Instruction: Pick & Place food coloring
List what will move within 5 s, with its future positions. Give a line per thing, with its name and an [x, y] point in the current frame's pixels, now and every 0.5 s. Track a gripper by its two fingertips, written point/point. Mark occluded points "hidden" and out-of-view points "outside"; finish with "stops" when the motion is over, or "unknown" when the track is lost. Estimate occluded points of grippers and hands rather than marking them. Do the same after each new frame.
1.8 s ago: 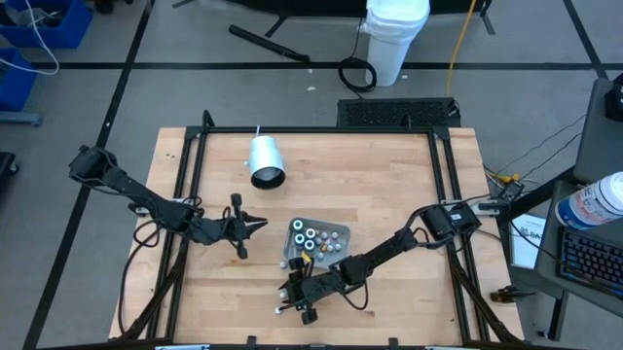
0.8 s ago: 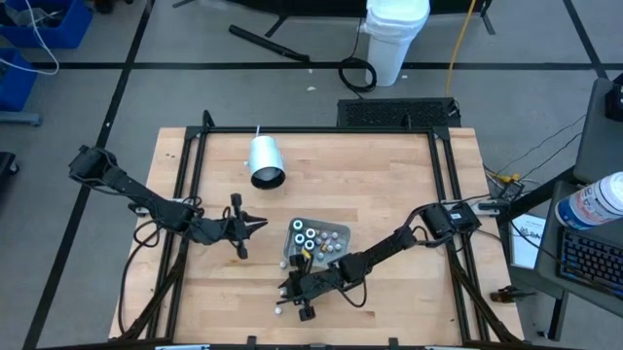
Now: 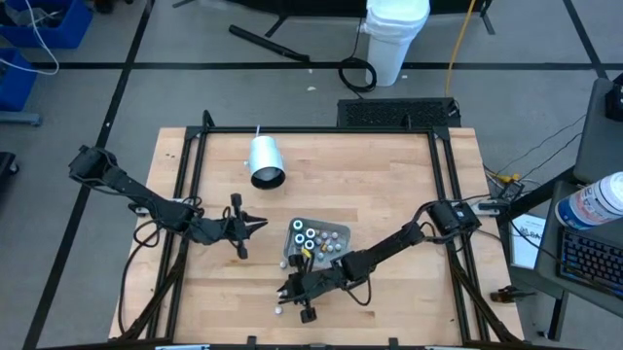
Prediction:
small food coloring bottle: [284, 295] [294, 281] [308, 273] [316, 251] [328, 236] [330, 234] [333, 231] [334, 237] [331, 243] [326, 245] [324, 245]
robot's right gripper: [279, 296]/[278, 292] [289, 284]/[288, 280] [301, 276]/[299, 272] [305, 258]/[304, 254] [330, 223]/[331, 219] [327, 232]/[328, 229] [326, 228]/[327, 226] [330, 237]/[331, 234] [322, 241]/[323, 238] stops

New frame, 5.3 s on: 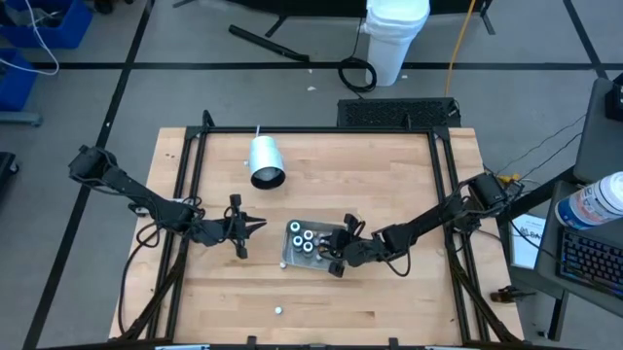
robot's right gripper: [322, 240]/[323, 237] [322, 239]/[323, 236] [319, 239]/[320, 236] [322, 235]/[324, 233] [319, 240]/[320, 238] [317, 243]/[318, 241] [316, 246]/[319, 240] [316, 240]/[319, 232] [330, 252]/[330, 252] [353, 233]/[353, 233] [353, 228]/[353, 228]

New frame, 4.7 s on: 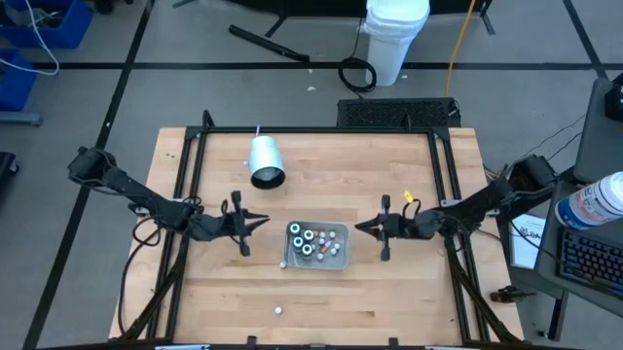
robot's left gripper: [271, 216]/[271, 219] [271, 232]/[271, 235] [269, 233]/[269, 236] [269, 241]/[269, 243] [271, 267]/[271, 269] [282, 273]/[282, 281] [279, 261]/[284, 278] [275, 256]/[281, 273] [279, 256]/[281, 274] [285, 254]/[287, 271] [284, 255]/[286, 273]
robot's right gripper: [354, 227]/[354, 227] [352, 228]/[352, 228] [366, 218]/[366, 218] [373, 214]/[373, 214] stops

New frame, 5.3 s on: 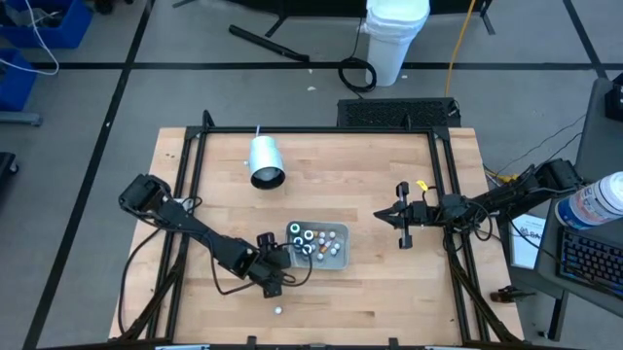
robot's left gripper: [285, 256]/[287, 274] [286, 257]/[287, 272] [285, 267]/[285, 272] [272, 266]/[271, 271] [266, 249]/[265, 254] [287, 240]/[287, 246] [322, 250]/[321, 256] [334, 244]/[333, 249] stops

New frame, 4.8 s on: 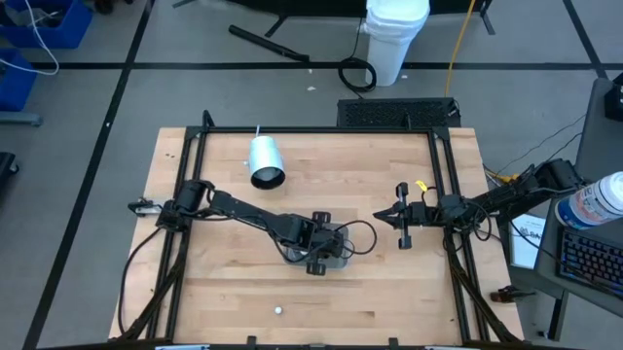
robot's left gripper: [331, 241]/[331, 246] [330, 241]/[330, 248] [330, 237]/[327, 251] [276, 274]/[272, 282] [269, 291]/[268, 291] [274, 272]/[274, 272] [275, 284]/[275, 284] [271, 286]/[271, 286] [267, 289]/[267, 290] [272, 280]/[272, 281] [279, 267]/[278, 273]

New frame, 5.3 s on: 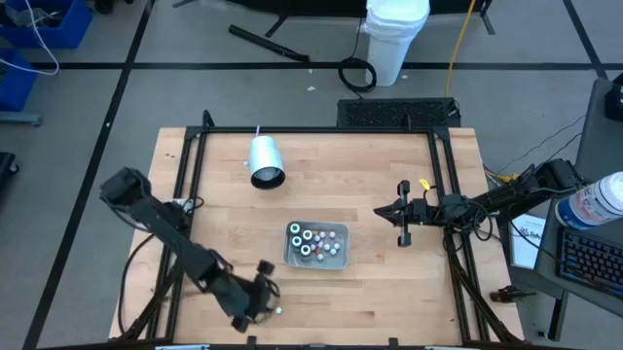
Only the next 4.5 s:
small food coloring bottle: [278, 311] hidden hidden hidden hidden hidden [303, 289] [324, 249] [346, 209] hidden
robot's left gripper: [283, 295]/[278, 308] [286, 307]/[278, 321] [285, 307]/[277, 322] [286, 304]/[279, 318] [285, 305]/[280, 317] [277, 315]/[274, 320] [292, 299]/[289, 304] [339, 244]/[337, 250] [344, 232]/[343, 237] [335, 234]/[334, 239]

